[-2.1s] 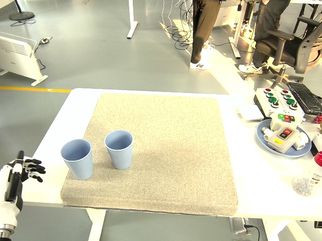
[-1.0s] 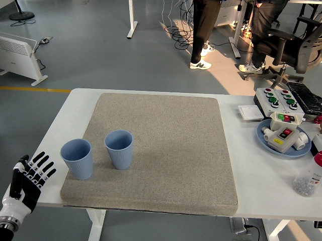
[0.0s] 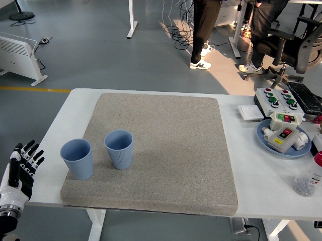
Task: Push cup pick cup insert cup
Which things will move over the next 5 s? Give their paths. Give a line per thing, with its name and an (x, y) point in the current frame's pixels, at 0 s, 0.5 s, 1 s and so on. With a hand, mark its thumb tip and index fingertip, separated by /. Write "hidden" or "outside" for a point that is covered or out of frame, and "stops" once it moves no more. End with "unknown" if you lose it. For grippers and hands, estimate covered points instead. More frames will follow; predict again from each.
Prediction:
black and white robot hand: (20, 144)/(34, 141) (21, 145)/(35, 142) (22, 145)/(36, 142) (24, 145)/(38, 142) (25, 146)/(39, 143) (25, 146)/(39, 143) (25, 145)/(39, 142) (25, 145)/(39, 142) (25, 145)/(39, 142) (15, 147)/(28, 145) (18, 155)/(31, 157)

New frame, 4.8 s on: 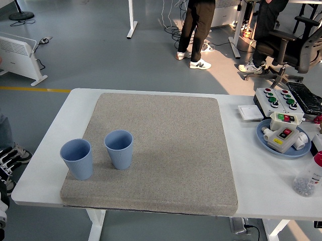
blue ribbed cup: (78, 158) (78, 158) (78, 158) (78, 158) (78, 158) (78, 157) (79, 155) (81, 153) (82, 149) (84, 146) (86, 142)
black and white robot hand: (0, 150)/(11, 149) (44, 163)/(60, 171) (72, 167)/(88, 178) (77, 166)/(91, 178) (74, 164)/(87, 173) (75, 162)/(87, 170) (77, 161)/(89, 169) (80, 158)/(92, 166) (83, 153)/(94, 162) (88, 149)/(98, 158) (92, 145)/(101, 154)

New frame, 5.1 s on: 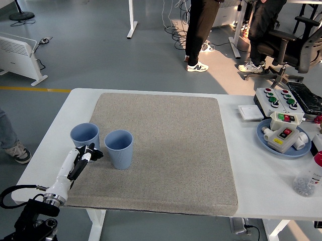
black and white robot hand: (93, 144)/(102, 153) (94, 140)/(104, 149) (95, 138)/(104, 148) (94, 139)/(103, 149) (75, 136)/(85, 146) (80, 114)/(84, 109) (135, 155)/(139, 121) (133, 169)/(146, 135) (127, 163)/(140, 133) (125, 162)/(136, 136) (125, 161)/(133, 136)

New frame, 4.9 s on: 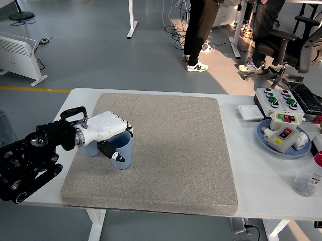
blue ribbed cup: (119, 148) (121, 147) (123, 125) (105, 102) (88, 102) (79, 108) (81, 109) (81, 111) (85, 127) (86, 132) (86, 132)
black and white robot hand: (124, 161)/(132, 136) (129, 160)/(135, 135) (131, 139)/(137, 112) (114, 116)/(119, 88) (98, 114)/(101, 88) (90, 118)/(92, 92) (92, 119)/(94, 93) (92, 121)/(94, 95) (91, 123)/(94, 98) (92, 119)/(96, 91) (84, 70)/(72, 63)

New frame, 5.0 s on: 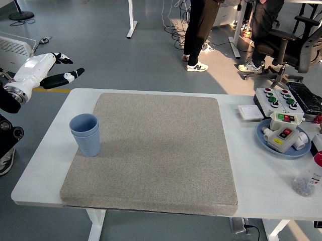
black and white robot hand: (84, 70)/(72, 63) (0, 75)/(8, 62) (0, 109)/(6, 101) (0, 133)/(15, 129) (12, 138)/(32, 135) (23, 143)/(44, 141) (24, 144)/(43, 142) (22, 142)/(41, 140) (22, 142)/(41, 140) (23, 145)/(41, 144) (26, 149)/(42, 148)

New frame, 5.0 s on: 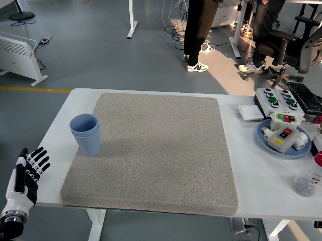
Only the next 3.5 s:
black and white robot hand: (26, 149)/(42, 148) (27, 151)/(42, 149) (28, 151)/(43, 150) (30, 152)/(45, 150) (31, 154)/(45, 153) (29, 156)/(43, 155) (27, 157)/(42, 156) (27, 156)/(41, 154)

